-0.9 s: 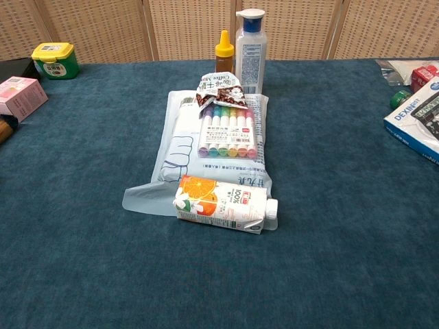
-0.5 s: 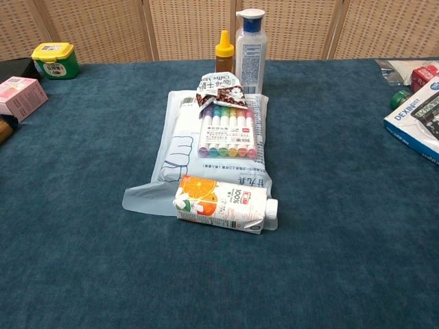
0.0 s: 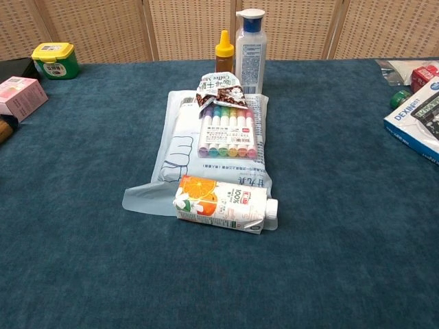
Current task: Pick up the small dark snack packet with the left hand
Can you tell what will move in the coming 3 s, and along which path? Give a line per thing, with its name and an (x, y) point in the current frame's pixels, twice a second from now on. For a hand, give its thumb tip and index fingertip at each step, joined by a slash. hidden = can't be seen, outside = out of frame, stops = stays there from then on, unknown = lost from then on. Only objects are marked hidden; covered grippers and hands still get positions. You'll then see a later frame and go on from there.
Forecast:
brown and white coffee milk packet: (221, 91) (221, 91) (221, 91) (221, 91) (212, 90) (201, 56) hidden
left robot hand: outside (118, 90)/(151, 38) (169, 100)/(198, 54) (205, 109)/(229, 75) (211, 98)/(217, 80) (200, 61)/(205, 40) outside

